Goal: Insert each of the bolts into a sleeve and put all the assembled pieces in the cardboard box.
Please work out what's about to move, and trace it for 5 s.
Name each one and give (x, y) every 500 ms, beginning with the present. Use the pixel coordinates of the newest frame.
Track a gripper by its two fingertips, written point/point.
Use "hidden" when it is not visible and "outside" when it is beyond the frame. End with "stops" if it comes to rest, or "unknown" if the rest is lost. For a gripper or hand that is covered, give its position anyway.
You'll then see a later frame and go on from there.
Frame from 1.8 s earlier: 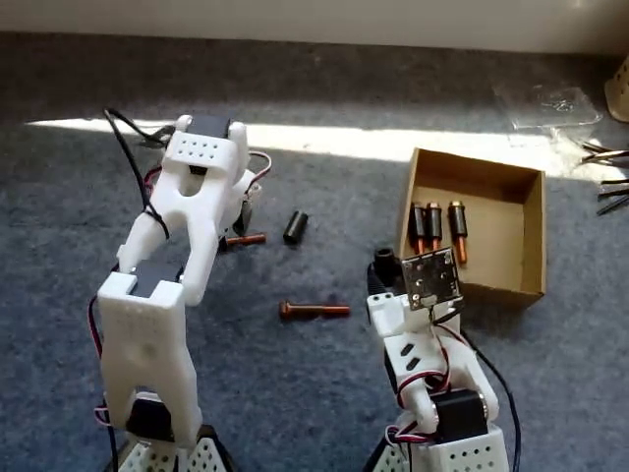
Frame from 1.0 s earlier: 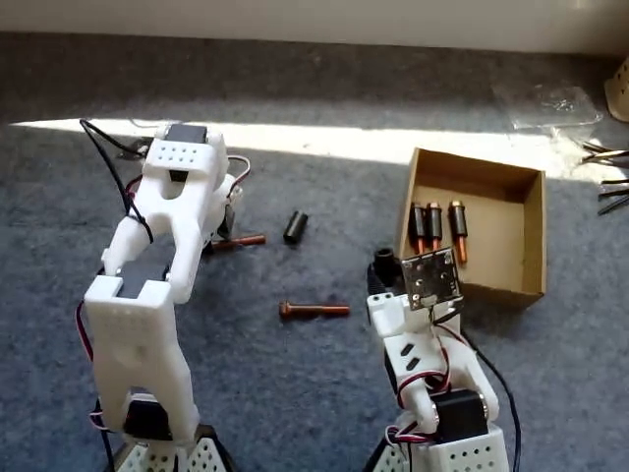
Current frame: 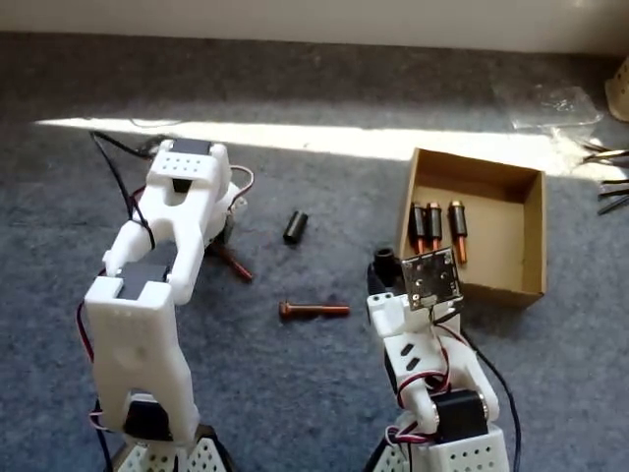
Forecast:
copper bolt: (229, 259) (214, 260) (206, 240) (206, 225) (203, 205) (221, 183) (233, 183) (242, 188) (253, 193) (268, 198) (284, 202)
black sleeve: (385, 266) (378, 269) (351, 277) (311, 278) (289, 272) (293, 262) (297, 259) stops
left gripper: (210, 253)/(221, 244) (205, 248)/(218, 245) (203, 221)/(217, 223) (204, 201)/(219, 204) (197, 182)/(214, 184) (210, 156)/(233, 160) (216, 158)/(242, 159) (220, 167)/(247, 164) (229, 173)/(257, 169) (247, 177)/(274, 175) (265, 181)/(291, 180)
right gripper: (372, 265)/(396, 261) (364, 268)/(388, 261) (337, 279)/(360, 268) (298, 280)/(319, 266) (276, 272)/(298, 258) (279, 263)/(302, 250) (282, 259)/(306, 247) (285, 257)/(308, 246) stops

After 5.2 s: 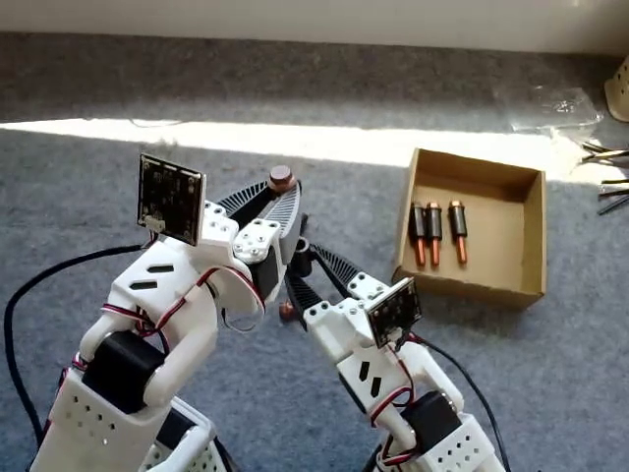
copper bolt: (290, 204) (294, 207) (298, 211) (299, 216) (299, 223) (298, 230) (296, 249) (298, 246) (300, 251) (300, 264) (300, 264)
clear plastic bag: (547, 106) (549, 105) (550, 105) (550, 104) (550, 104) (550, 104) (557, 102) (575, 96) (611, 98) (609, 88) (566, 99)
left gripper: (272, 182)/(298, 182) (279, 185)/(305, 185) (286, 187)/(311, 189) (289, 192)/(315, 194) (288, 199)/(313, 200) (286, 206)/(312, 207) (283, 229)/(316, 236) (283, 228)/(335, 251) (284, 231)/(335, 256) (260, 216)/(312, 237) (229, 203)/(283, 218)

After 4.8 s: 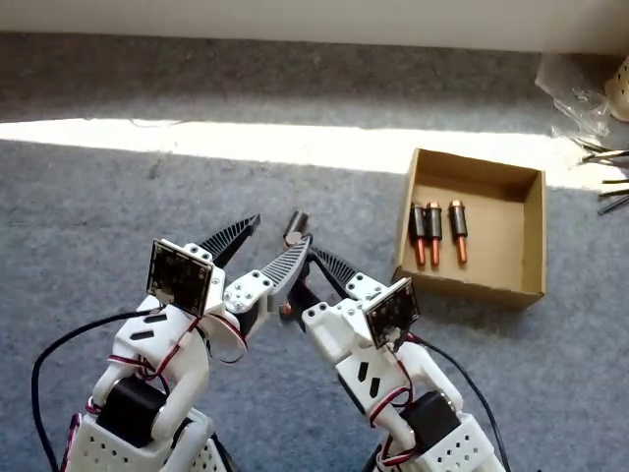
copper bolt: (300, 264) (301, 265) (309, 264) (392, 254) (461, 223) (470, 226) (478, 230) (480, 231) hidden hidden hidden
black sleeve: (299, 260) (299, 261) (307, 261) (392, 249) (461, 218) (470, 218) (477, 218) hidden hidden hidden hidden
clear plastic bag: (574, 96) (555, 103) stops
left gripper: (259, 215)/(311, 236) (184, 184)/(242, 191) (186, 226)/(192, 226) (176, 232)/(182, 232) (176, 232)/(182, 232) (175, 233)/(181, 233) (175, 234)/(181, 234) (175, 234)/(181, 234) (175, 234)/(181, 234) (173, 235)/(179, 235) (162, 239)/(168, 239)
right gripper: (284, 259)/(310, 248) (284, 258)/(310, 247) (292, 259)/(316, 245) (379, 246)/(404, 237) (445, 215)/(473, 210) (457, 218)/(481, 216) (466, 220)/(488, 220) (464, 218)/(489, 218) (457, 215)/(487, 214) (419, 206)/(446, 200) (351, 218)/(377, 210)

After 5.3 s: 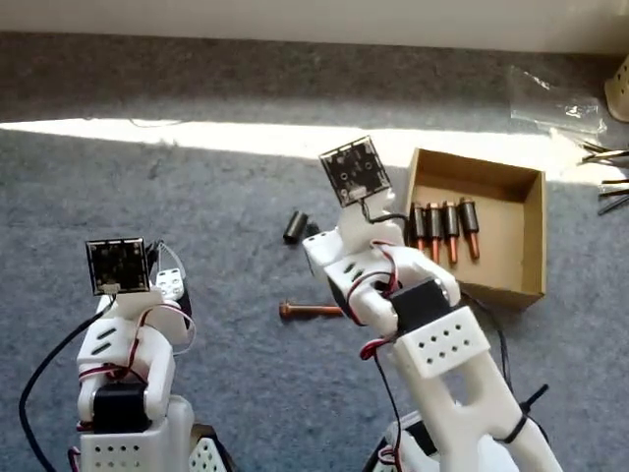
right gripper: (311, 225)/(335, 215) (304, 226)/(329, 220) (297, 226)/(323, 224) (290, 226)/(316, 228) (288, 226)/(314, 231) (286, 225)/(312, 233) (284, 225)/(311, 235) (286, 226)/(311, 234) (287, 227)/(310, 233) (289, 226)/(308, 231) (291, 203)/(310, 206)

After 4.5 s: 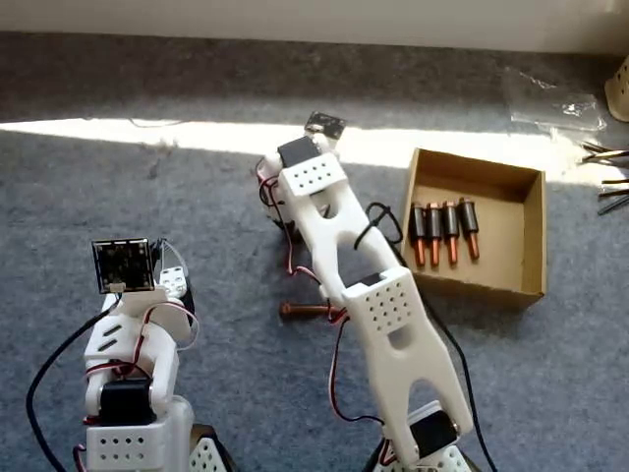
black sleeve: (298, 227) hidden hidden hidden (335, 102) (357, 139) (372, 209) (370, 266) (366, 281) (365, 277) (370, 276)
left gripper: (158, 240)/(164, 240) (158, 240)/(164, 240) (158, 240)/(164, 240) (158, 240)/(164, 240) (158, 240)/(164, 240) (158, 240)/(164, 240) (158, 240)/(164, 240) (158, 240)/(164, 240) (186, 240)/(192, 240) (225, 236)/(232, 237) (242, 230)/(248, 231)
right gripper: (289, 226)/(308, 231) (291, 203)/(310, 206) (293, 179)/(313, 181) (305, 140)/(326, 139) (320, 113)/(344, 109) (342, 148)/(370, 140) (356, 216)/(385, 206) (356, 270)/(382, 260) (352, 283)/(378, 274) (350, 279)/(377, 270) (356, 278)/(382, 269)

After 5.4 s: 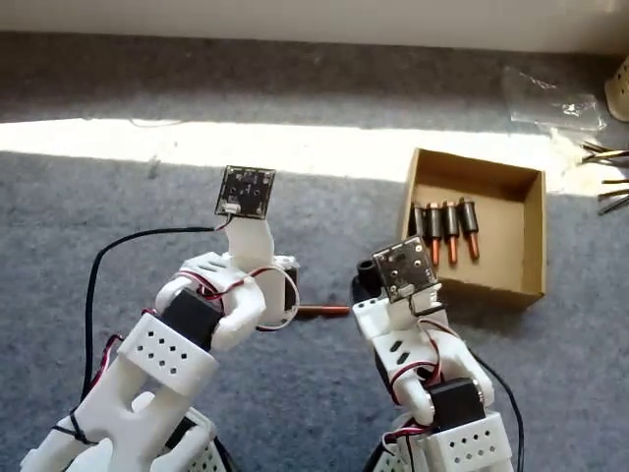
left gripper: (272, 271)/(279, 272) (273, 289)/(280, 288) (282, 301)/(289, 299) (284, 306)/(290, 303) (283, 309)/(289, 305) (284, 311)/(292, 306) (284, 313)/(325, 291) (285, 315)/(334, 289) (286, 317)/(330, 292) (285, 319)/(328, 290) (284, 319)/(326, 288)

